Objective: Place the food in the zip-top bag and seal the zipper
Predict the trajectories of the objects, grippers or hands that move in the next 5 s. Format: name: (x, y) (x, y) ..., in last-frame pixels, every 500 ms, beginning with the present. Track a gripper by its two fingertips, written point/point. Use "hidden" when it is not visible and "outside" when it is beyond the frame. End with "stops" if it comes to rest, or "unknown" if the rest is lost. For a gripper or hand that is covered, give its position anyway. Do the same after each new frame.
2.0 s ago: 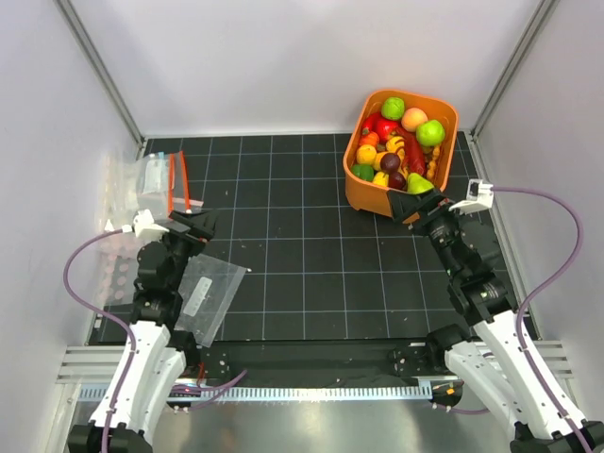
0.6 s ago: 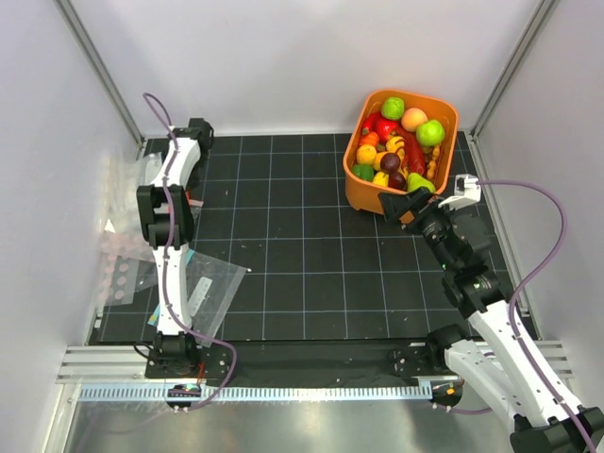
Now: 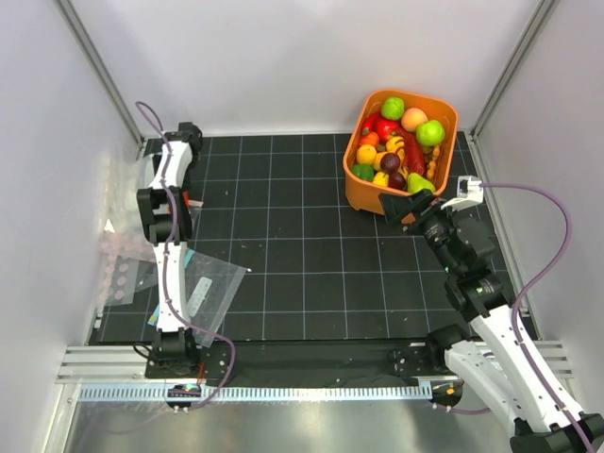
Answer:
clear zip-top bag with orange zipper: (156, 185) (156, 185) (207, 136) (269, 194) (280, 220) (297, 223) (305, 227) stops
robot's left gripper: (157, 195)/(173, 195) (168, 194)/(169, 194) (217, 133)/(217, 133) (298, 219)/(298, 219) (304, 233)/(305, 233) (320, 240)/(320, 240) (326, 248)/(326, 248) (328, 250)/(328, 250) (327, 246)/(329, 246) (314, 234)/(326, 236) (321, 237)/(326, 238)
robot's right gripper: (382, 194)/(407, 199) (382, 194)/(407, 199) (381, 194)/(406, 199) (361, 200)/(377, 201) (334, 217)/(345, 216) (331, 215)/(343, 214) (338, 212)/(349, 213) (337, 213)/(348, 213) (341, 213)/(342, 213) (336, 215)/(336, 215) (332, 216)/(333, 216)

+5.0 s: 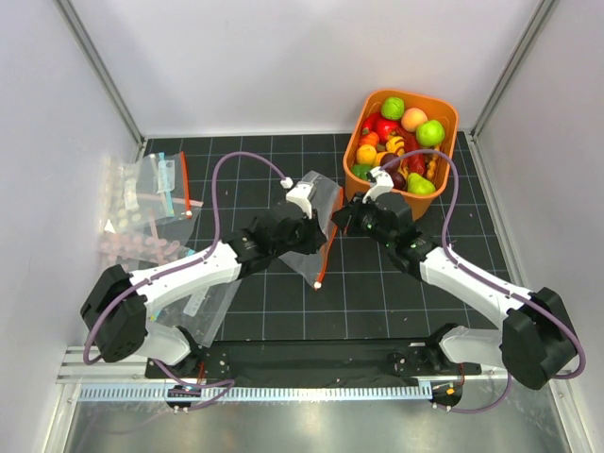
clear zip-top bag with orange zipper: (308, 226) (308, 225) (306, 222) (304, 220) (301, 220) (288, 226) (285, 227) (288, 230) (292, 231) (283, 216) (293, 222)
robot's left gripper: (322, 237)/(325, 238) (319, 235)/(319, 235) (304, 224)/(304, 224) (286, 218)/(287, 218) (281, 218)/(282, 218) (280, 215)/(280, 215) (289, 221)/(289, 221) (291, 222)/(294, 222) (295, 226)/(300, 227) (272, 203)/(273, 203) (276, 215)/(277, 215)
robot's right gripper: (332, 216)/(333, 216) (333, 215)/(333, 215) (338, 216)/(338, 216) (340, 217)/(341, 217) (342, 214)/(343, 214) (323, 219)/(334, 219) (309, 223)/(316, 223) (310, 228)/(311, 228) (313, 226)/(313, 226) (324, 219)/(325, 219) (333, 211)/(346, 211)

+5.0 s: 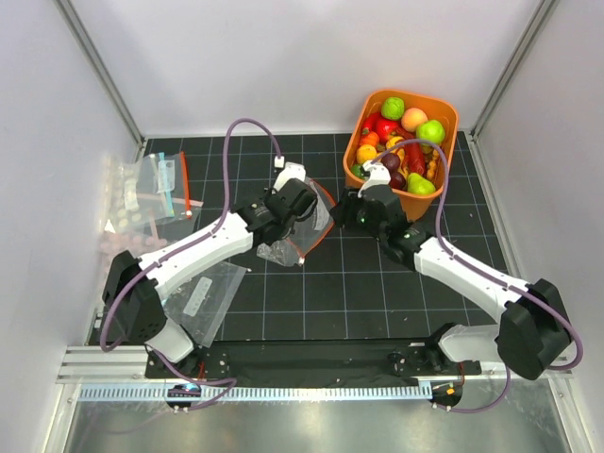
clear zip-top bag with orange zipper: (294, 223) (293, 224) (287, 228) (306, 238) (316, 245) (320, 247) (317, 236) (283, 202) (276, 205) (280, 212) (284, 215)
robot's left gripper: (277, 218)/(277, 218) (284, 220)/(284, 220) (286, 222)/(287, 222) (311, 235)/(311, 235) (324, 242)/(324, 242) (326, 244)/(327, 244) (313, 232)/(313, 232) (283, 193)/(283, 193) (279, 204)/(279, 204) (287, 206)/(287, 206) (291, 211)/(291, 211)
robot's right gripper: (332, 211)/(346, 211) (331, 213)/(352, 212) (337, 210)/(362, 209) (336, 210)/(360, 207) (340, 208)/(363, 203) (338, 211)/(360, 208) (343, 207)/(367, 206) (381, 164)/(409, 175) (389, 132)/(420, 141) (415, 130)/(444, 133) (425, 126)/(453, 129)

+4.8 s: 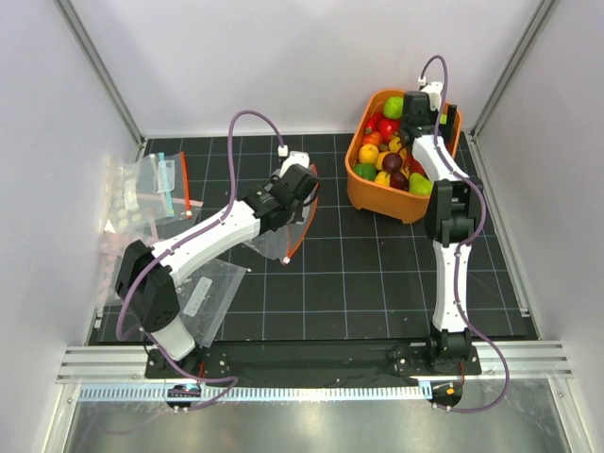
clear zip-top bag with orange zipper: (282, 214) (286, 217) (289, 220) (292, 223) (294, 225) (293, 233) (291, 233) (289, 233) (287, 217) stops
green apple: (436, 124) (415, 138) (393, 152) (372, 166) (344, 195) (327, 207) (298, 227) (269, 248) (269, 243) (275, 238) (276, 239)
robot's left gripper: (289, 209)/(290, 209) (291, 210)/(291, 210) (294, 212)/(294, 212) (303, 217)/(303, 217) (306, 220)/(307, 220) (307, 225)/(307, 225) (307, 221)/(307, 221) (299, 219)/(299, 219) (282, 210)/(282, 210) stops
robot's right gripper: (423, 128)/(452, 132) (428, 125)/(450, 129) (396, 124)/(422, 128) (366, 156)/(392, 163) (333, 197)/(355, 196) (316, 208)/(338, 205) (304, 221)/(326, 216) (302, 220)/(329, 214) (314, 206)/(344, 202) (369, 151)/(403, 159) (385, 100)/(416, 112)

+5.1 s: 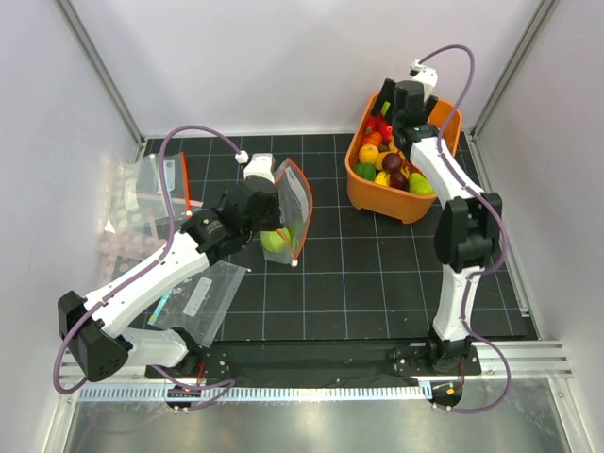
bumpy green fruit: (394, 108) hidden hidden hidden (374, 121) (341, 165) (318, 190) (309, 200) (316, 193) (304, 205) (299, 211)
robot's left gripper: (278, 210)/(279, 210) (279, 212)/(279, 212) (281, 212)/(281, 212) (282, 214)/(283, 214) (286, 216)/(286, 216) stops
robot's right gripper: (381, 106)/(411, 116) (378, 111)/(404, 120) (390, 111)/(406, 118) (398, 108)/(415, 116) (366, 124)/(386, 131) (326, 182)/(344, 181) (303, 206)/(319, 200) (298, 214)/(315, 208) (302, 209)/(319, 201) (293, 218)/(311, 213) (291, 219)/(319, 211)

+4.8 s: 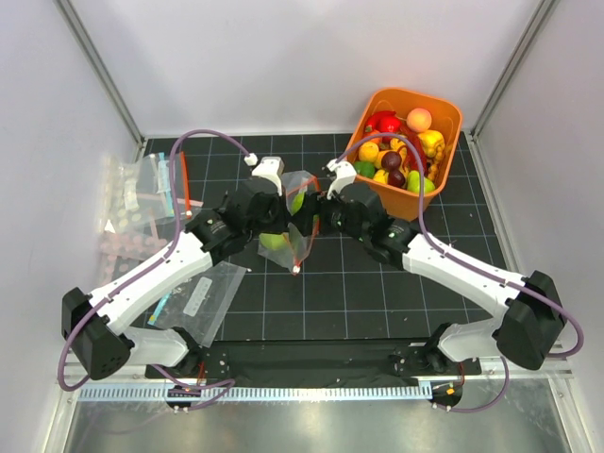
clear zip-top bag with orange zipper: (287, 221) (289, 221) (286, 219) (281, 218) (276, 217) (275, 216) (285, 220) (293, 223) stops
green apple: (275, 237) (273, 238) (270, 239) (265, 240) (260, 240) (262, 242) (269, 244) (276, 245) stops
bumpy green fruit: (302, 203) (292, 229) (282, 244) (275, 245) (269, 245) (271, 247) (278, 249) (284, 251) stops
peach: (419, 120) (419, 120) (419, 120) (419, 120) (419, 120) (419, 120) hidden hidden hidden hidden (361, 139)
robot's left gripper: (290, 216)/(291, 216) (292, 216)/(292, 216) (285, 213)/(286, 213) (272, 209)/(272, 209) (261, 209)/(262, 209) (266, 212)/(266, 212) (277, 215)/(277, 215) (282, 215)/(283, 215) stops
robot's right gripper: (292, 219)/(316, 212) (293, 217)/(321, 209) (303, 215)/(331, 208) (315, 209)/(324, 208) (310, 207)/(342, 202) (371, 147)/(407, 156) (393, 118)/(423, 132) (409, 113)/(435, 126) (414, 113)/(433, 124) (418, 109)/(440, 121) (340, 126)/(367, 127)

